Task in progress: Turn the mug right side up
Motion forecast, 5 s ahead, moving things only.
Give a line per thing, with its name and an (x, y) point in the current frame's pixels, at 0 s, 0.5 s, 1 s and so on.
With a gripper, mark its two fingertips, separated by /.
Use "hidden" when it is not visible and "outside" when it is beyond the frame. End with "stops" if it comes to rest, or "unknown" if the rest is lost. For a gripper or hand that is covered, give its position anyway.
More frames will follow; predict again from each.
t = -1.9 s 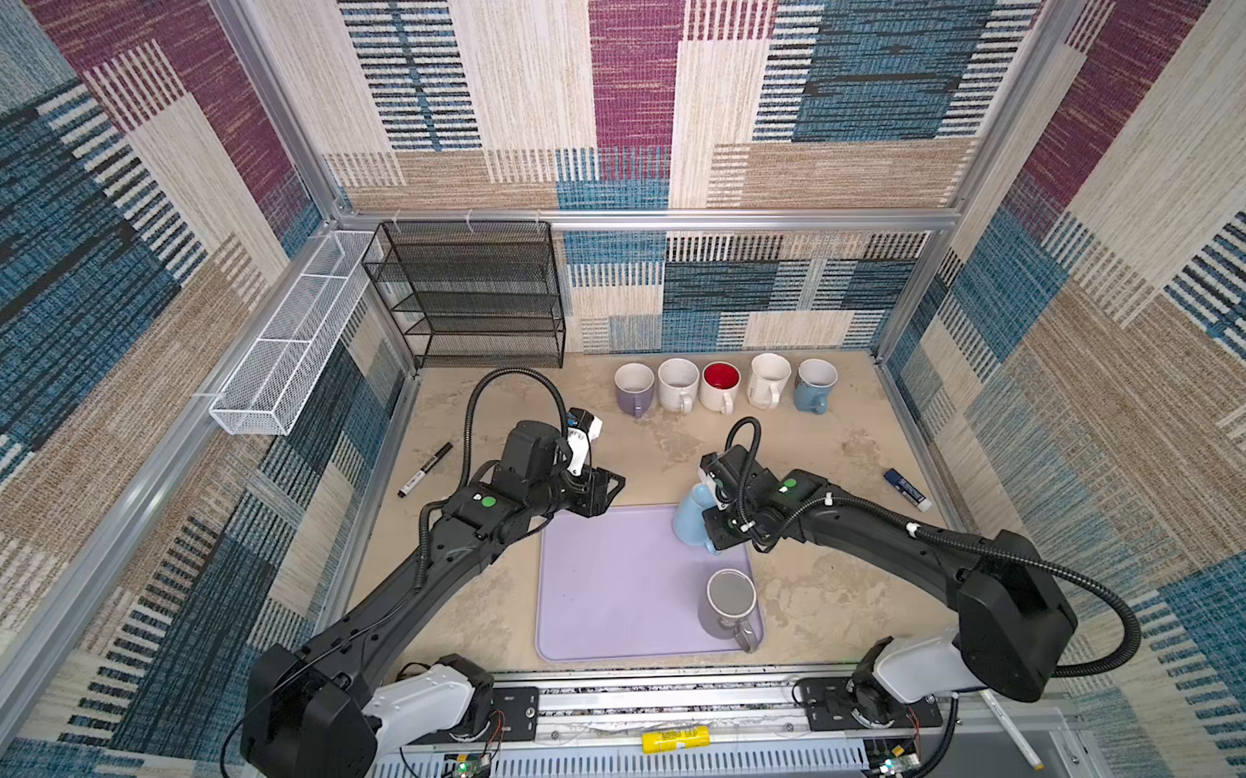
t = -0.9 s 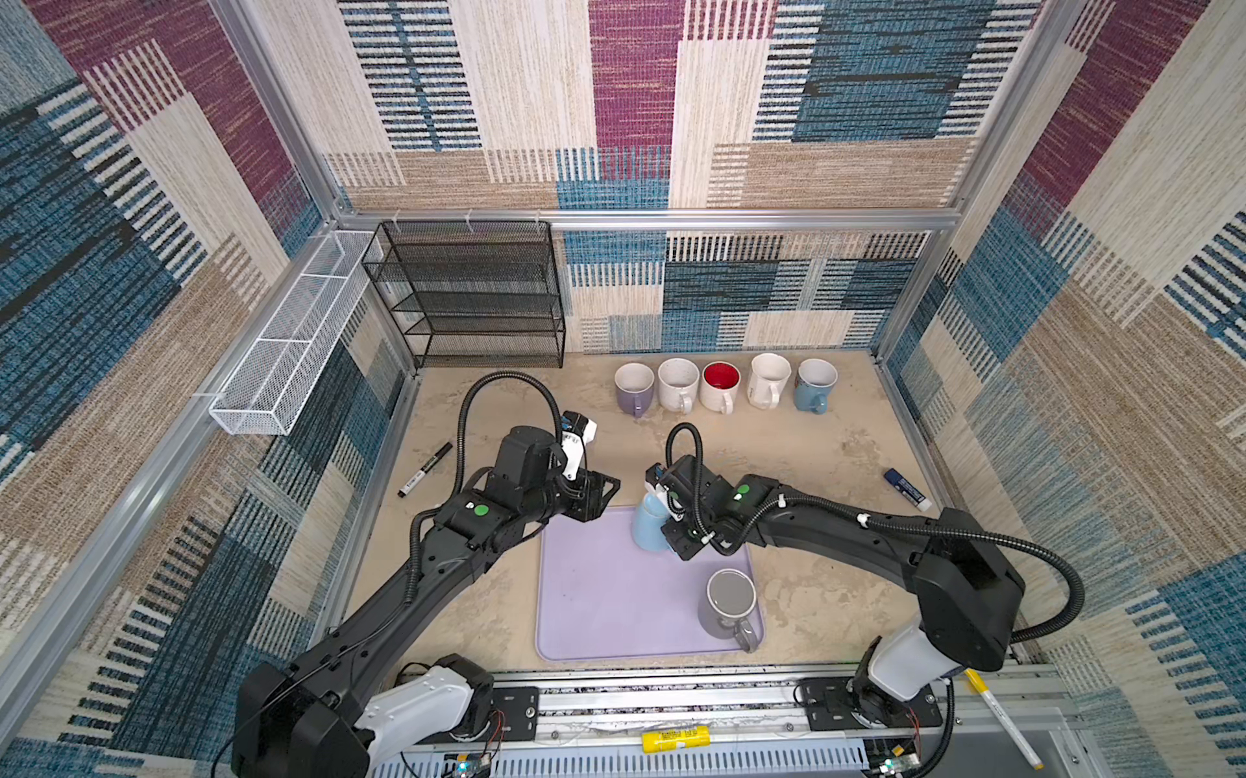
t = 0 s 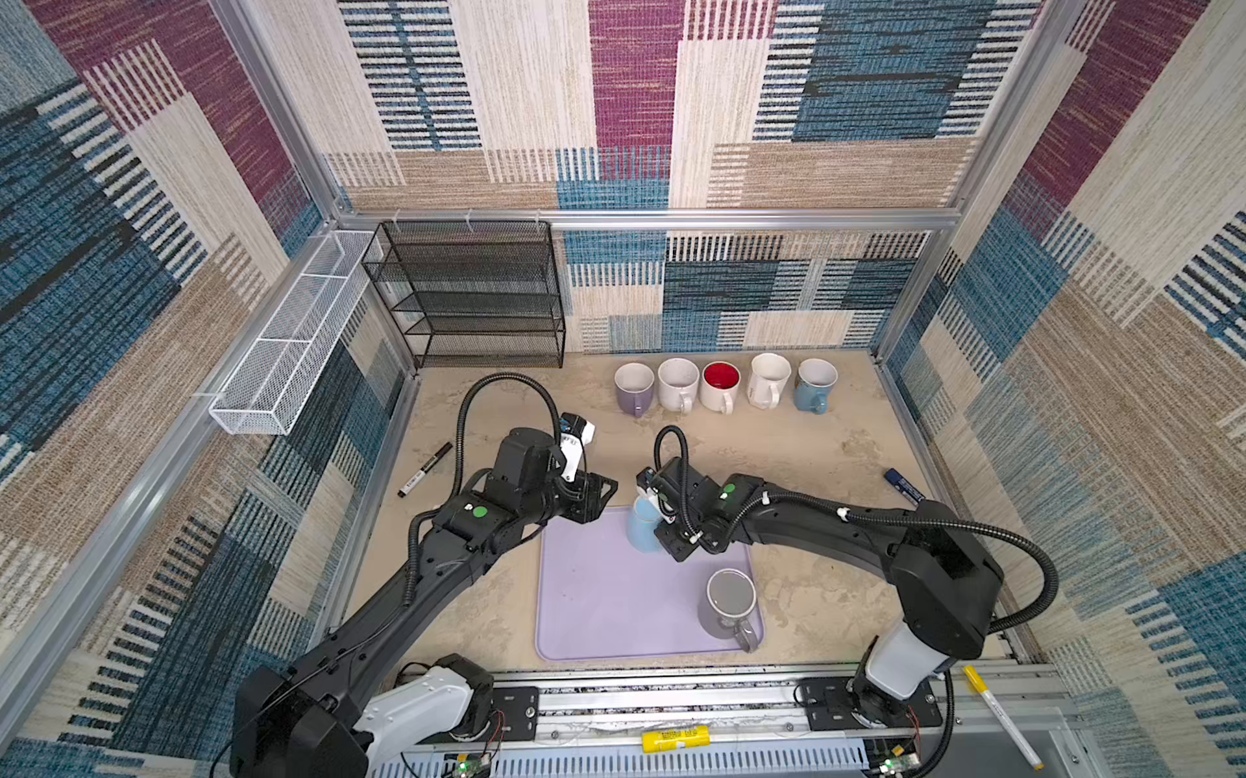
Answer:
light blue mug: (650, 521) (646, 520) (642, 514) (643, 494) (642, 468) (632, 442) (621, 417) (610, 411) (597, 419) (590, 424) (588, 428)
robot's left gripper: (592, 478)/(617, 486) (592, 477)/(617, 486) (590, 475)/(615, 484) (587, 473)/(612, 482) (586, 474)/(611, 483) (585, 474)/(610, 482) (590, 471)/(610, 477) (594, 466)/(611, 473) (592, 456)/(606, 464) stops
robot's right gripper: (667, 538)/(674, 531) (669, 532)/(671, 530) (668, 524)/(672, 520) (663, 510)/(668, 507) (660, 490)/(664, 487) (648, 456)/(652, 454) (635, 433)/(638, 431) (629, 431)/(630, 430) (612, 441)/(613, 438) (604, 448)/(605, 446) (602, 454)/(602, 451)

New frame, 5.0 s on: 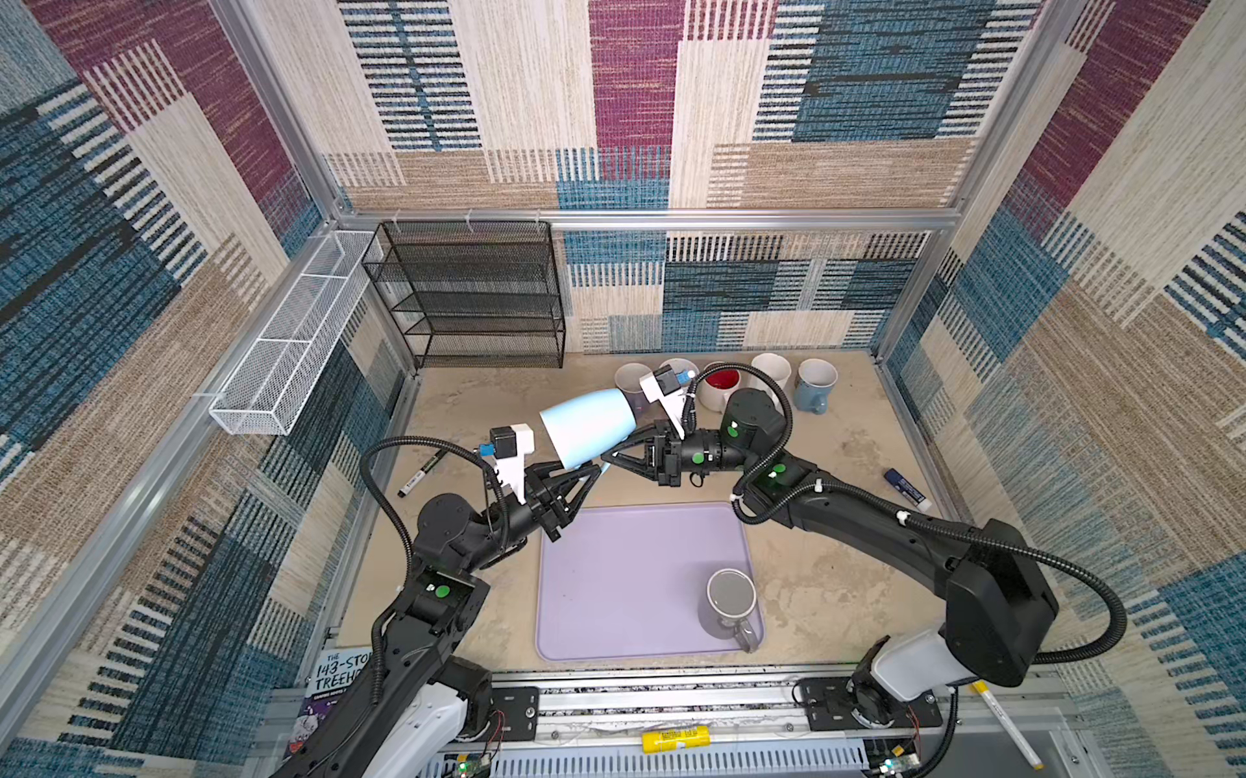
light blue mug: (588, 428) (586, 431) (587, 432) (588, 432) (584, 430) (586, 425) (585, 429) (579, 436) (578, 444) (588, 425) (588, 403)
robot's left gripper: (589, 459)/(597, 467) (591, 462)/(596, 467) (591, 464)/(595, 467) (589, 465)/(592, 468) (586, 465)/(590, 467) (589, 456)/(593, 458) (586, 462)/(591, 462) (581, 469)/(586, 469) (582, 476)/(587, 475) (588, 453)/(594, 453) (587, 439)/(592, 438)
robot's right gripper: (602, 454)/(602, 451) (599, 457)/(599, 455) (600, 459)/(599, 456) (598, 460)/(598, 457) (602, 469)/(603, 457) (619, 458)/(625, 449) (630, 450)/(637, 445) (631, 452)/(639, 447) (631, 454)/(639, 450) (634, 462)/(643, 458) (643, 465)/(652, 459)

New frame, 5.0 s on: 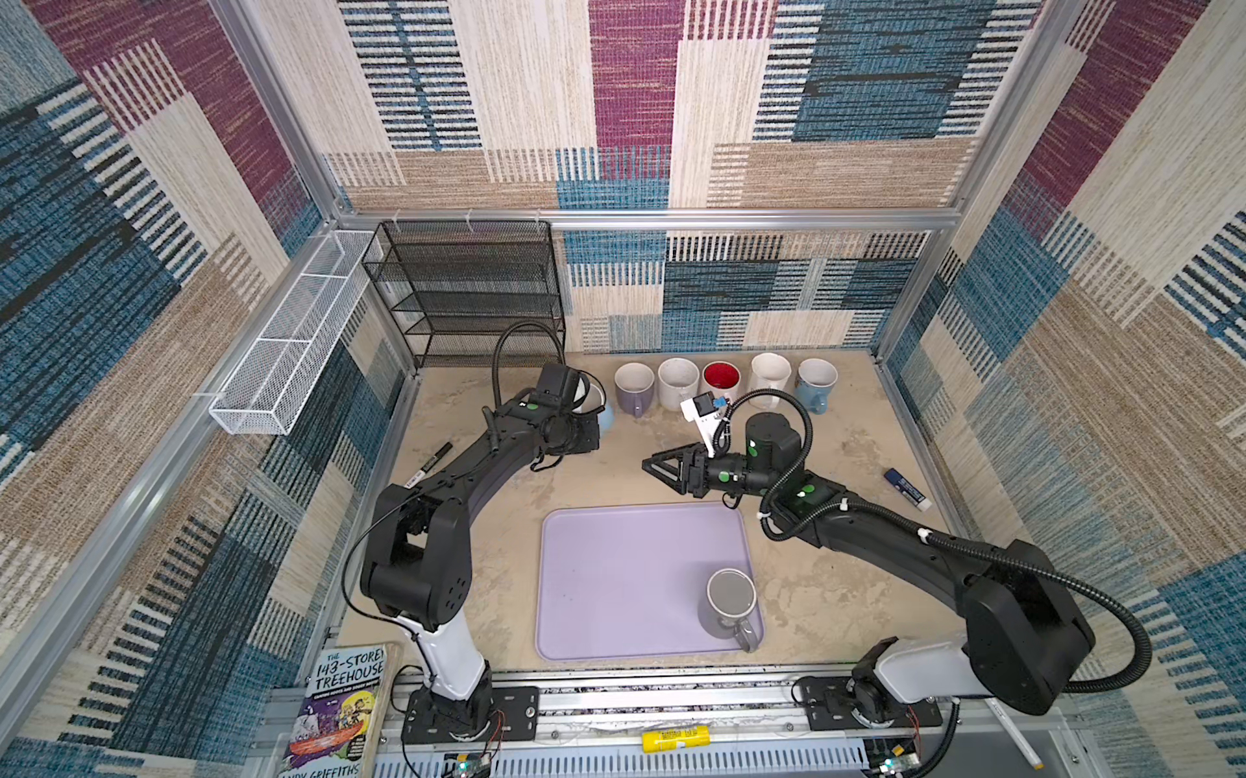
robot's left gripper: (587, 439)/(592, 438) (575, 429)/(581, 429) (579, 427)/(585, 426) (583, 420)/(588, 420) (583, 419)/(589, 419) (584, 416)/(592, 415) (581, 416)/(594, 414) (575, 407)/(596, 405) (560, 419)/(583, 417) (564, 438)/(585, 434) (567, 439)/(587, 435)
robot's right gripper: (643, 465)/(652, 459) (648, 475)/(657, 470) (650, 473)/(658, 468) (651, 474)/(660, 468) (652, 474)/(661, 468) (654, 474)/(663, 468) (655, 474)/(664, 468) (665, 477)/(676, 471) (709, 511)/(728, 505) (738, 572)/(759, 570) (734, 611)/(754, 605)

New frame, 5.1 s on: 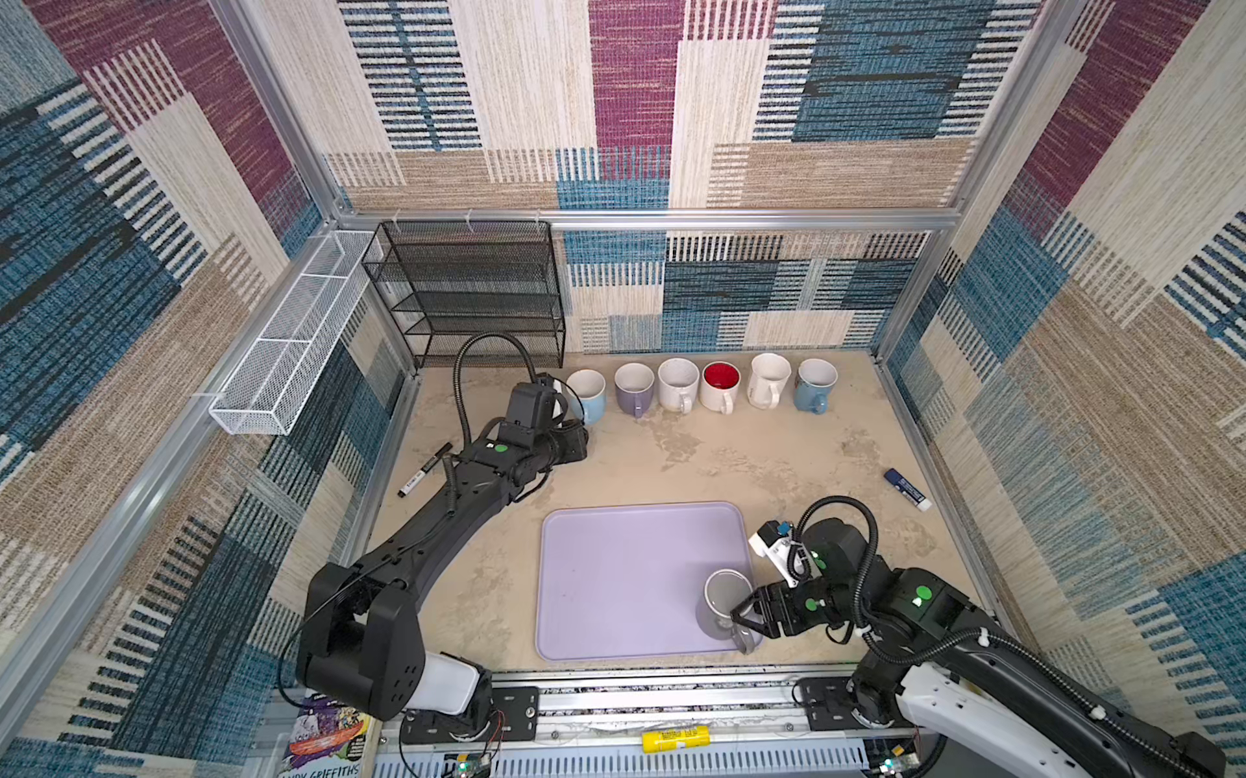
gray mug: (726, 605) (724, 603) (713, 575) (700, 535) (699, 521) (701, 518) (702, 517) (703, 517) (703, 515) (700, 504) (686, 478)
robot's right gripper: (732, 618)/(753, 610) (728, 619)/(751, 613) (714, 589)/(738, 584) (695, 543)/(722, 535) (698, 530)/(725, 522) (701, 536)/(723, 529) (704, 538)/(719, 533) (710, 538)/(720, 534) (713, 535)/(720, 532) (712, 526)/(718, 524) (694, 503)/(701, 501)

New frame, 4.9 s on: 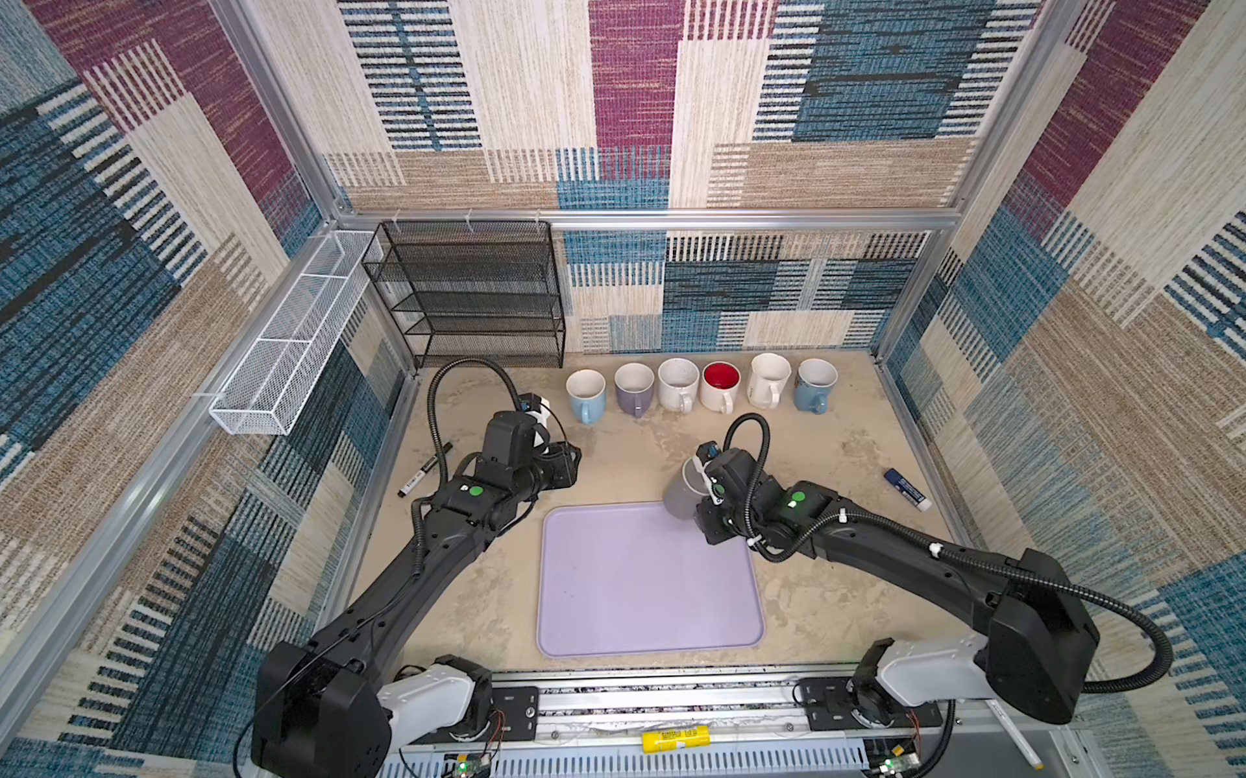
gray mug: (691, 488) (671, 449) (643, 415) (623, 398) (616, 397) (610, 404) (604, 407) (600, 407) stops
robot's left gripper: (560, 456)/(580, 453) (564, 460)/(583, 458) (575, 456)/(594, 455) (590, 450)/(606, 451) (596, 443)/(610, 448) (605, 442)/(611, 446) (607, 442)/(612, 446) (605, 442)/(609, 446) (602, 441)/(605, 444) (598, 441)/(601, 443) (593, 445)/(597, 447)
robot's right gripper: (702, 513)/(709, 510) (681, 472)/(687, 470) (650, 438)/(654, 436) (629, 422)/(631, 420) (626, 423)/(627, 420) (619, 435)/(618, 431) (610, 439)/(608, 435) (606, 439)/(604, 434) (604, 440)/(602, 433) (615, 440)/(611, 427) (629, 463)/(627, 452)

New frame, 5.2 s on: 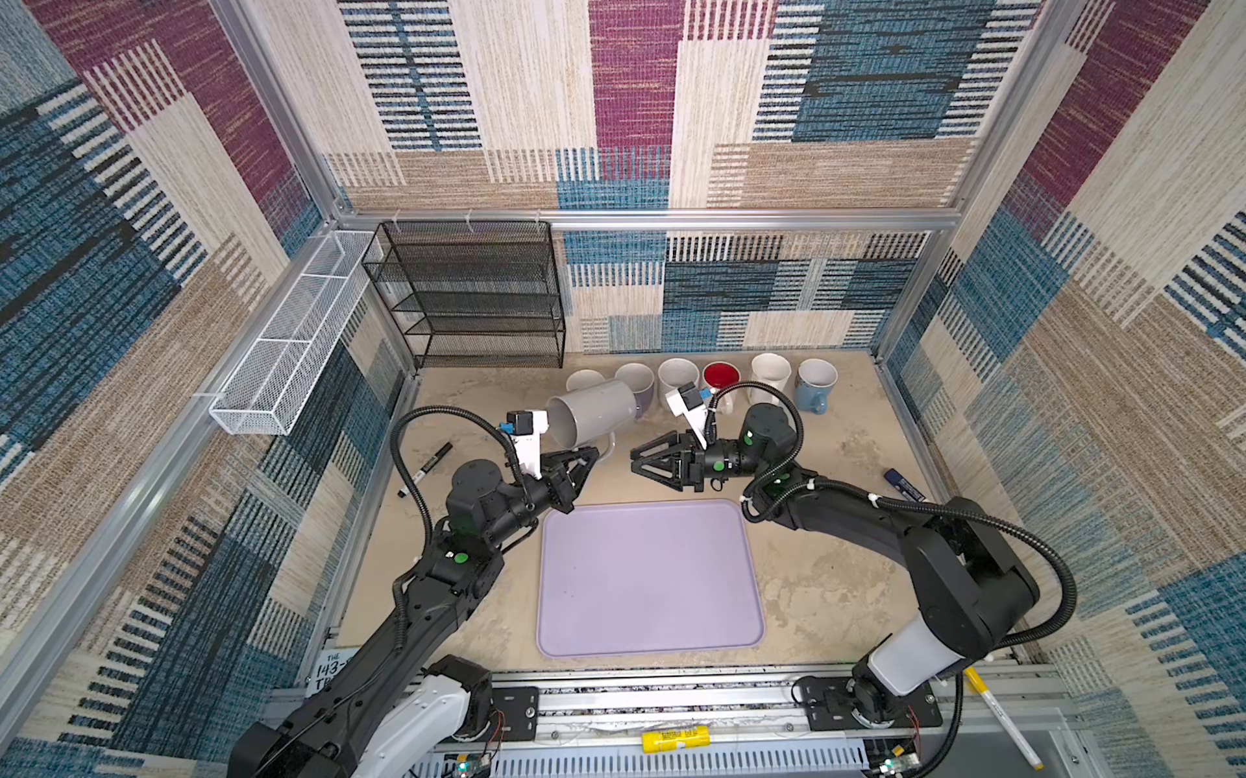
gray mug: (592, 416) (575, 434) (557, 452) (545, 459) (539, 450) (533, 441) (530, 431) (533, 418) (534, 408) (536, 399) (537, 393)
robot's left gripper: (592, 449)/(596, 451) (571, 469)/(576, 469) (556, 482)/(562, 481) (547, 487)/(552, 485) (542, 468)/(548, 467) (535, 457)/(541, 456) (533, 451)/(539, 450) (537, 436)/(543, 435) (537, 429)/(542, 427) (539, 413)/(545, 412) (540, 412)/(545, 412)

